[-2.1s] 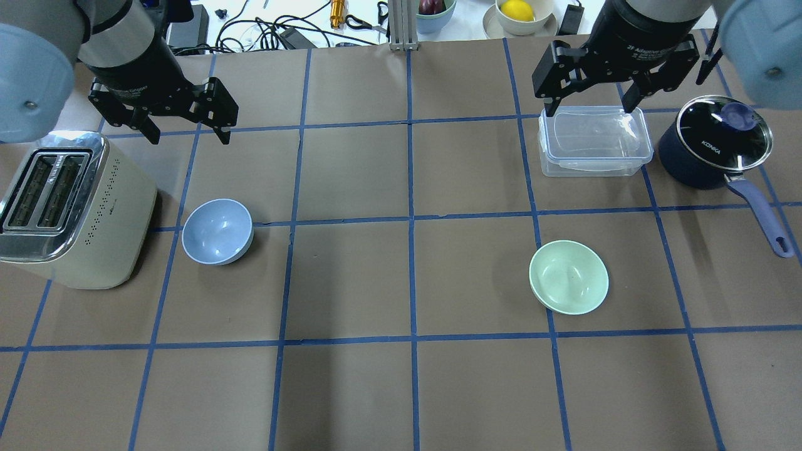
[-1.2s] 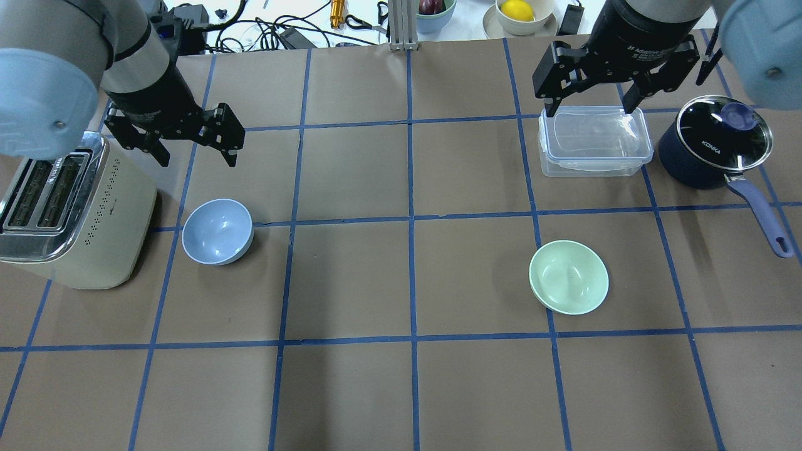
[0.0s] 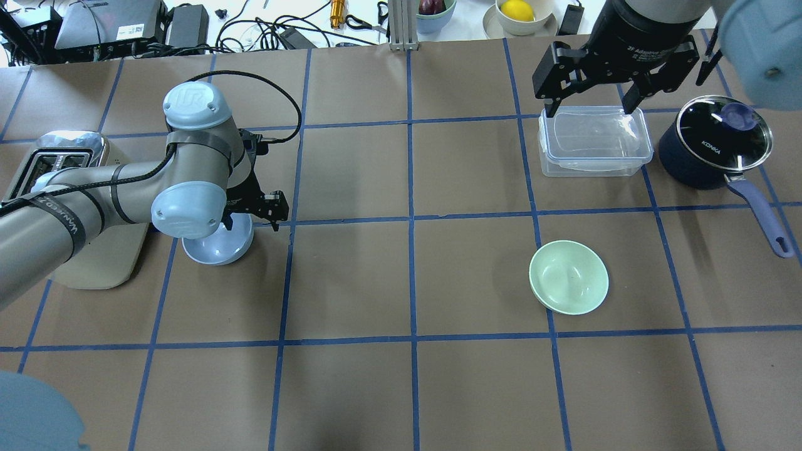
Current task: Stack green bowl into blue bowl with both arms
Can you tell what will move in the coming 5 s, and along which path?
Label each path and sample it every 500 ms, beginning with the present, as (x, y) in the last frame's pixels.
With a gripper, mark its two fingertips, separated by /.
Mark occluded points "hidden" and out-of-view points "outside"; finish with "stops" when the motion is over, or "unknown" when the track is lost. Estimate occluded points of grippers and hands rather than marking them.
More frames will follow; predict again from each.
blue bowl: (217, 232) (218, 229) (230, 206) (340, 206) (393, 222) (405, 224) stops
robot's left gripper: (232, 225)/(276, 226) (246, 226)/(266, 226) (262, 212)/(264, 212) (372, 206)/(374, 206) (431, 219)/(433, 219) (415, 203)/(437, 203) (311, 158)/(357, 156) (199, 152)/(255, 158) (168, 141)/(232, 142) (161, 138)/(227, 137) (160, 134)/(225, 133)
robot's right gripper: (551, 111)/(622, 108) (550, 111)/(621, 109) (550, 111)/(621, 109) (550, 111)/(621, 108) (550, 110)/(622, 108) (551, 111)/(622, 108) (556, 120)/(626, 116) (590, 180)/(648, 172) (591, 234)/(643, 228) (582, 268)/(629, 269) (583, 286)/(614, 286)

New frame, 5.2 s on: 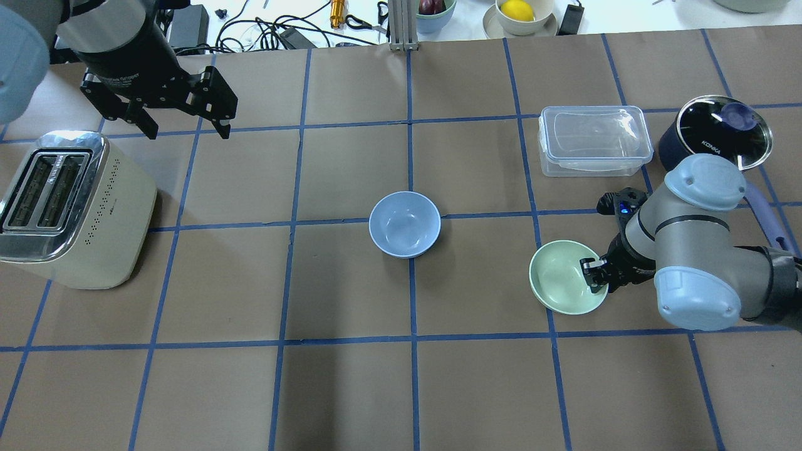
green bowl: (568, 277) (576, 272) (540, 222) (480, 183) (434, 195) (410, 207) (406, 215) stops
robot's right gripper: (591, 287)/(609, 287) (609, 279)/(613, 278) (593, 224)/(595, 224) (515, 187)/(517, 188) (456, 207)/(459, 207) (446, 212)/(449, 213) (440, 214)/(443, 215) (430, 209)/(454, 213) (446, 177)/(492, 181) (474, 148)/(532, 150) (521, 137)/(584, 132)

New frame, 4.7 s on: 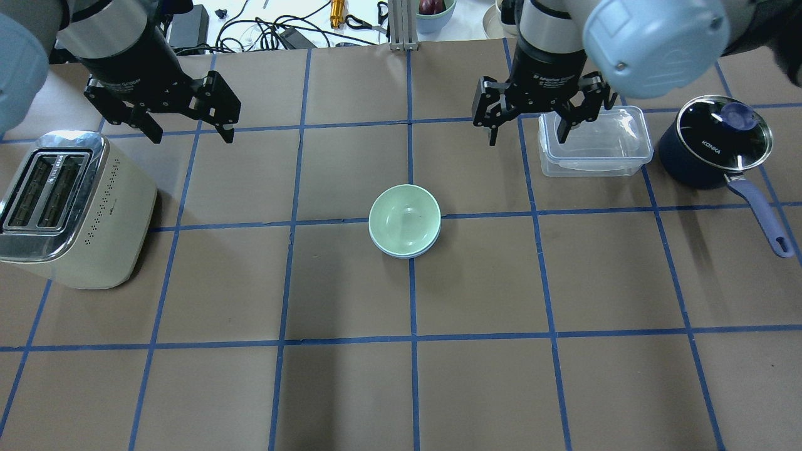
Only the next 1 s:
robot's right gripper: (494, 140)/(557, 139) (542, 134)/(603, 128) (557, 140)/(623, 133)

